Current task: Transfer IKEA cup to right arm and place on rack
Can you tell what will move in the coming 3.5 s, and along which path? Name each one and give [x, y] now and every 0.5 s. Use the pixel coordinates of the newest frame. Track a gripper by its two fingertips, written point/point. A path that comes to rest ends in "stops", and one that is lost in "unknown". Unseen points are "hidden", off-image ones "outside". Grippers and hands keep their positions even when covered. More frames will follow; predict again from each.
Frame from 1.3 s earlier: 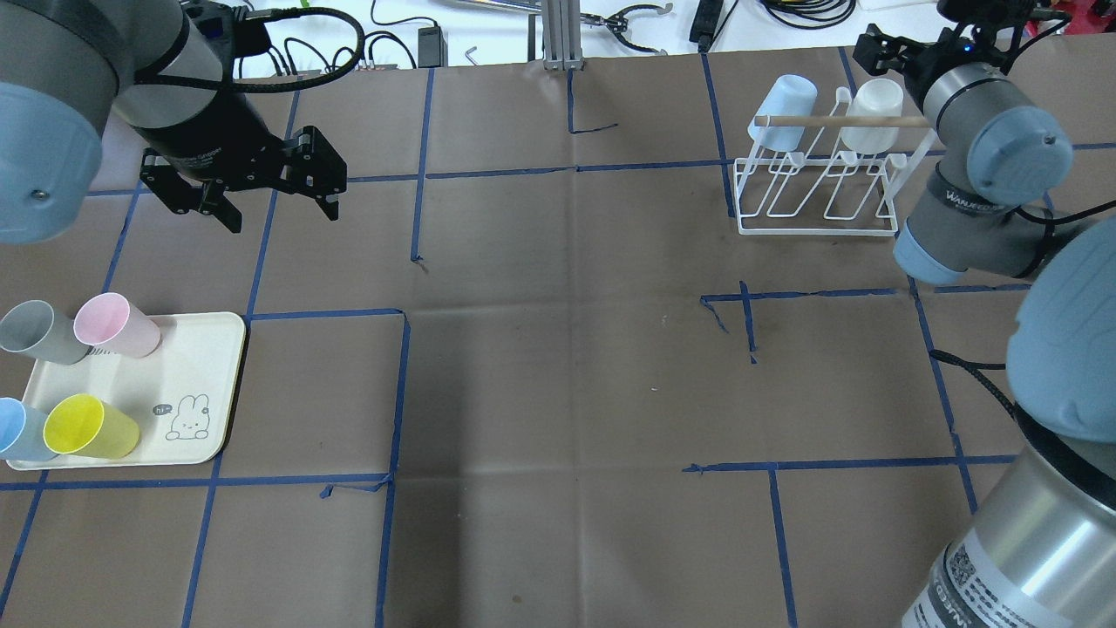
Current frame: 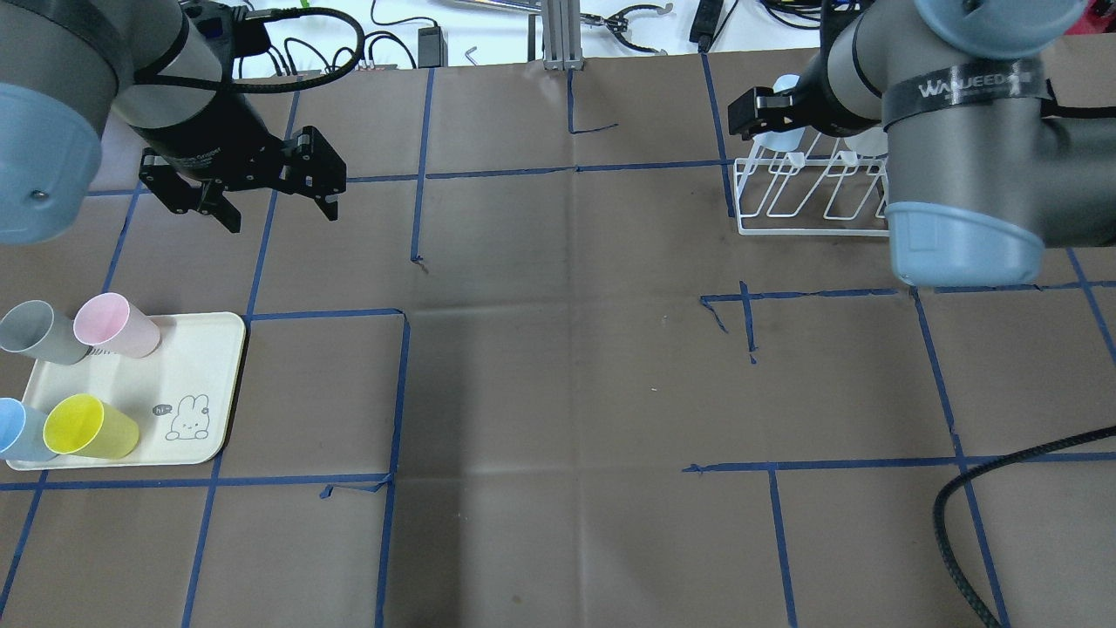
robot's right gripper: [747, 135]/[830, 131] [758, 228]/[846, 224] [764, 234]/[857, 232] stops

